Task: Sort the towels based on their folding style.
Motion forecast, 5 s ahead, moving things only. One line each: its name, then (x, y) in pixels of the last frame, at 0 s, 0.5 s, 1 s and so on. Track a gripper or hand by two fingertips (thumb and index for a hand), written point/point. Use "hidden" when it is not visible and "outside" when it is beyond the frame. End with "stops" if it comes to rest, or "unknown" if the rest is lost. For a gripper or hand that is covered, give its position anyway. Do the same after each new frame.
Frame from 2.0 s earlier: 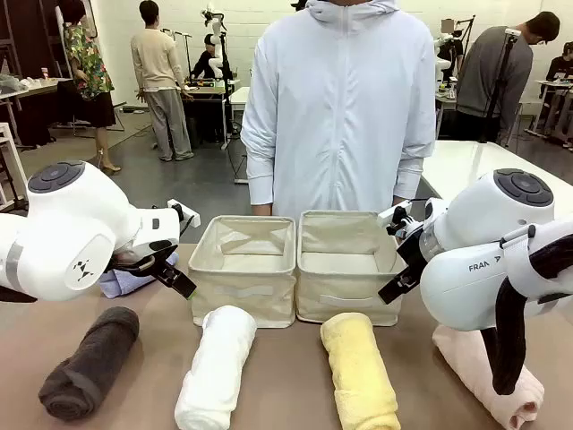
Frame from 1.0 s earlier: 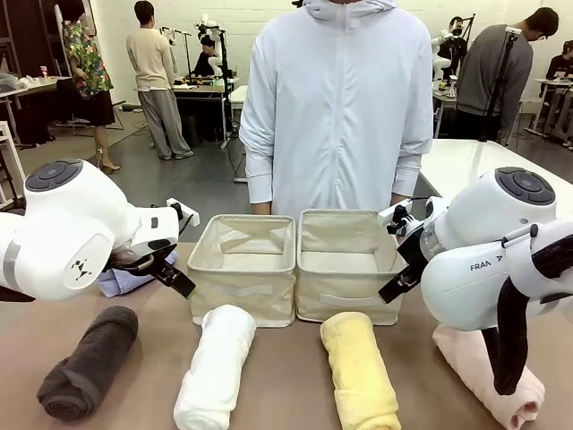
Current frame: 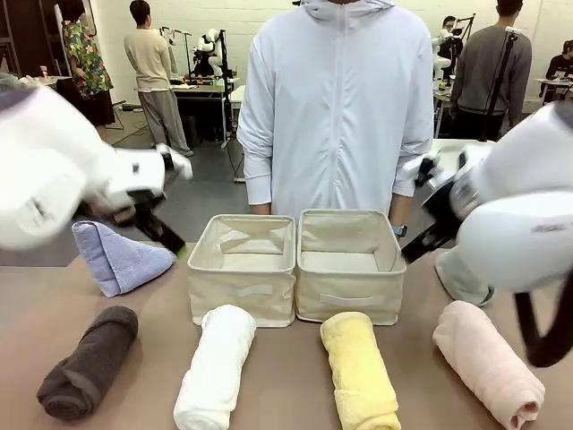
dark gray rolled towel: (90, 363) (90, 363) (90, 363) (90, 363) (90, 363) (90, 363) (90, 363) (90, 363) (97, 345) (109, 316) (297, 201)
hand on the left: (269, 240)/(263, 254) (269, 240)/(263, 254) (269, 240)/(263, 254) (272, 234)/(266, 248) (278, 220)/(273, 232) (284, 206)/(280, 216) (286, 165)/(289, 182) (174, 295)/(125, 307) (134, 334)/(70, 336) (141, 314)/(88, 303) (294, 180)/(297, 200)
hand on the right: (385, 256)/(388, 271) (385, 256)/(388, 271) (385, 256)/(388, 271) (385, 256)/(387, 271) (384, 257)/(386, 271) (383, 258)/(386, 272) (381, 259)/(383, 273) (374, 253)/(377, 267) (373, 250)/(376, 265) (375, 249)/(378, 263) (382, 255)/(385, 270)
robot's left gripper: (183, 255)/(155, 233) (155, 174)/(129, 148) (156, 174)/(129, 147) (137, 166)/(131, 150) (27, 171)/(59, 163) outside/(12, 145) outside outside outside outside outside
robot's right gripper: (436, 240)/(403, 261) (496, 163)/(452, 194) (494, 180)/(452, 207) (515, 186)/(487, 201) outside outside outside stops

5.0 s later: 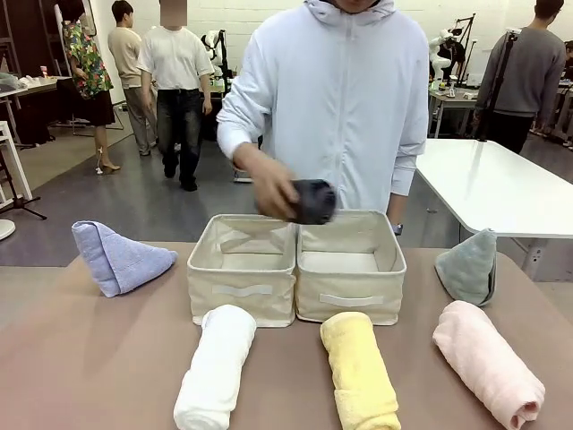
dark gray rolled towel: (297, 201) (345, 224) (340, 251) stops
yellow rolled towel: (360, 374) (360, 374) (360, 374) (360, 374) (360, 374) (360, 374) (360, 374) (360, 374) (360, 374) (361, 375) (362, 357)
blue triangle-folded towel: (118, 260) (118, 260) (118, 260) (118, 260) (116, 257) (114, 252) (111, 247) (66, 209) (23, 172) (36, 172) (75, 166)
hand on the left: (294, 180)/(297, 200) (347, 211)/(366, 228) (344, 238)/(357, 251) (316, 210)/(321, 219) (294, 208)/(294, 216) (276, 222)/(273, 233) (257, 237)/(251, 250) (282, 225)/(278, 239) (322, 233)/(317, 254) (369, 327)/(346, 376) (364, 320)/(352, 369)
hand on the right: (382, 255)/(385, 270) (385, 254)/(388, 269) (383, 254)/(386, 269) (378, 254)/(381, 268) (375, 253)/(378, 267) (373, 251)/(376, 266) (371, 250)/(374, 265) (379, 253)/(382, 267) (388, 254)/(390, 268) (386, 248)/(389, 263) (385, 248)/(388, 263)
robot's left gripper: outside (63, 211)/(53, 202) (76, 240)/(64, 229) (92, 239)/(78, 226) (102, 246)/(99, 242) (101, 244)/(100, 243) (99, 239)/(96, 236) (1, 167)/(3, 163) outside outside (68, 134)/(73, 129)

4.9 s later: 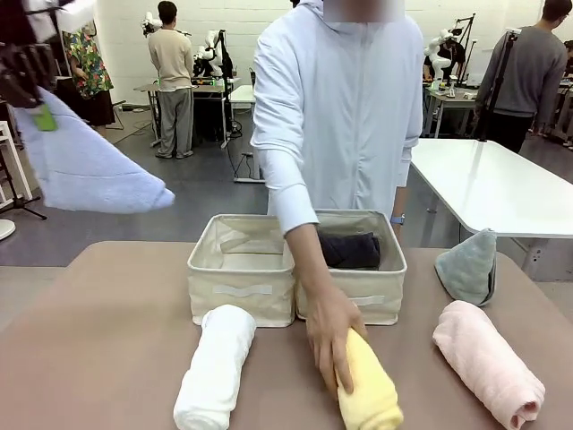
yellow rolled towel: (364, 376) (355, 280) (349, 228) (348, 241) (348, 255) (347, 263) stops
blue triangle-folded towel: (84, 164) (37, 172) (31, 180) (87, 186) (143, 192) (176, 195) (180, 197) (197, 206) (235, 228) (230, 239) (232, 256)
hand on the left: (366, 337)/(350, 391) (357, 251)/(361, 277) (350, 199)/(364, 208) (346, 198)/(354, 207) (343, 197)/(344, 207) (322, 198)/(319, 207) (277, 214)/(273, 226) (250, 230)/(244, 246) outside outside (248, 238)/(242, 253)
hand on the right: (385, 246)/(388, 262) (387, 253)/(389, 268) (387, 257)/(390, 271) (386, 256)/(389, 271) (386, 256)/(388, 270) (383, 254)/(386, 269) (374, 252)/(377, 267) (367, 251)/(369, 266) (368, 254)/(371, 269) (365, 247)/(368, 262) (365, 247)/(368, 262)
robot's left gripper: (50, 129)/(55, 124) (75, 141)/(80, 136) outside outside (112, 149)/(116, 145) (153, 161)/(157, 158) (152, 160)/(156, 156) (185, 175)/(188, 171) (220, 196)/(223, 192) (218, 208)/(221, 204) (220, 233)/(223, 229)

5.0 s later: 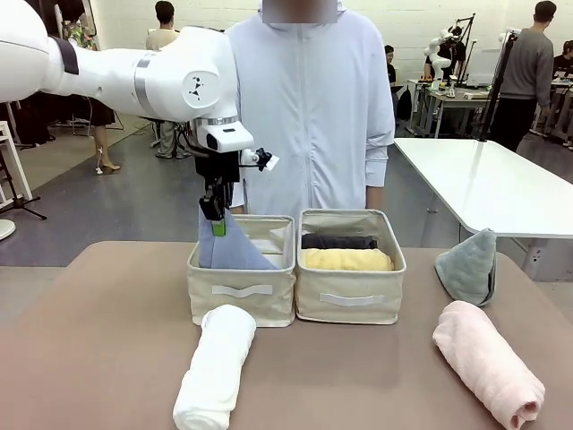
pink rolled towel: (488, 364) (488, 364) (488, 364) (488, 364) (485, 361) (474, 337) (442, 261) (385, 265) (350, 271) (349, 277) (349, 277)
blue triangle-folded towel: (232, 256) (230, 261) (228, 265) (226, 267) (224, 265) stops
hand on the left: (248, 238)/(242, 253) (256, 235)/(250, 250) (264, 232)/(258, 247) (270, 230)/(264, 245) (272, 228)/(267, 244) (273, 225)/(268, 241) (273, 228)/(268, 243) (274, 228)/(268, 243) (272, 228)/(266, 243) (264, 232)/(257, 247) (251, 237)/(245, 251)
hand on the right: (365, 247)/(368, 262) (389, 244)/(398, 259) (413, 240)/(428, 257) (441, 289)/(485, 302) (465, 368)/(539, 376) (462, 350)/(521, 363) (422, 258)/(470, 273) (363, 252)/(369, 268) (329, 253)/(311, 268) (335, 254)/(340, 268) (368, 200)/(367, 209)
robot's left gripper: (220, 233)/(223, 229) (218, 257)/(220, 254) (212, 265)/(225, 249) (212, 266)/(225, 250) (212, 265)/(226, 248) (191, 192)/(206, 172) (94, 157)/(113, 136) (92, 174)/(111, 154) (92, 172)/(110, 152) (56, 137)/(81, 125) outside

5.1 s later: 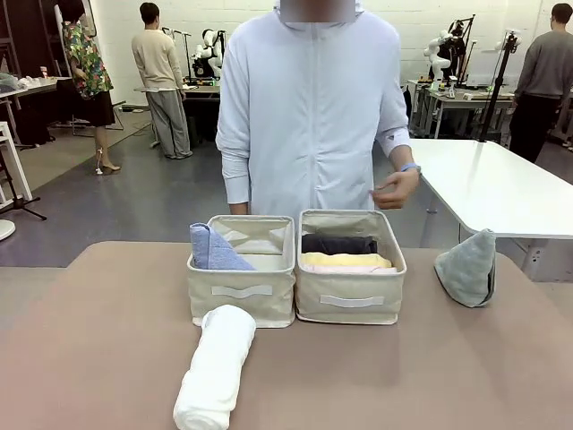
hand on the left: (249, 237)/(243, 252) (242, 240)/(235, 254) (240, 242)/(234, 257) (241, 243)/(234, 257) (243, 243)/(236, 257) (256, 238)/(250, 252) (259, 253)/(249, 271) (260, 275)/(245, 296) (261, 296)/(241, 321) (245, 357)/(199, 379) (243, 345)/(189, 365)
hand on the right: (376, 187)/(371, 194) (362, 249)/(365, 263) (365, 245)/(368, 259) (367, 247)/(370, 261) (368, 247)/(372, 262) (379, 255)/(382, 270) (383, 257)/(386, 271) (385, 257)/(387, 271) (386, 257)/(389, 271) (383, 252)/(386, 266) (385, 252)/(388, 266)
robot's right gripper: outside outside outside (552, 213)/(544, 229) (529, 228)/(496, 237) (526, 226)/(493, 235) (527, 231)/(488, 236) (511, 245)/(471, 246) (499, 253)/(479, 254) (489, 257)/(488, 257) (493, 251)/(488, 251)

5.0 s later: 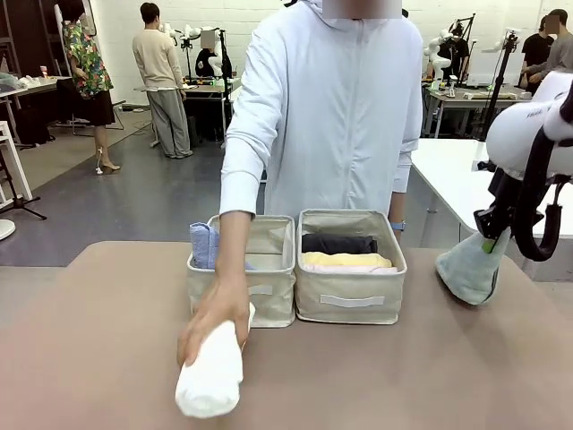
white rolled towel: (214, 358) (286, 248) (326, 228) (345, 235) (345, 242) stops
green triangle-folded towel: (473, 266) (488, 213) (535, 203) (566, 213) (559, 237) (539, 239) (516, 231) (497, 218) (411, 168) (364, 168) (355, 168)
hand on the left: (243, 345)/(189, 365) (306, 231)/(284, 258) (354, 218)/(342, 239) (375, 222)/(373, 237) (349, 210)/(352, 221) (305, 204)/(299, 213) (256, 237)/(249, 251) (244, 240)/(237, 254) (248, 241)/(241, 255) (251, 241)/(245, 255) (268, 237)/(261, 252)
hand on the right: (385, 252)/(388, 266) (389, 258)/(391, 272) (390, 259)/(393, 274) (391, 260)/(394, 274) (388, 259)/(391, 273) (380, 257)/(382, 271) (370, 254)/(373, 268) (367, 250)/(370, 264) outside (375, 251)/(378, 265) (383, 255)/(386, 270)
robot's right gripper: (493, 251)/(488, 251) (526, 185)/(518, 187) (559, 191)/(552, 193) outside outside outside (559, 201)/(552, 203) (550, 187)/(544, 191) (435, 129)/(433, 134) (378, 133)/(376, 137) (379, 132)/(378, 137)

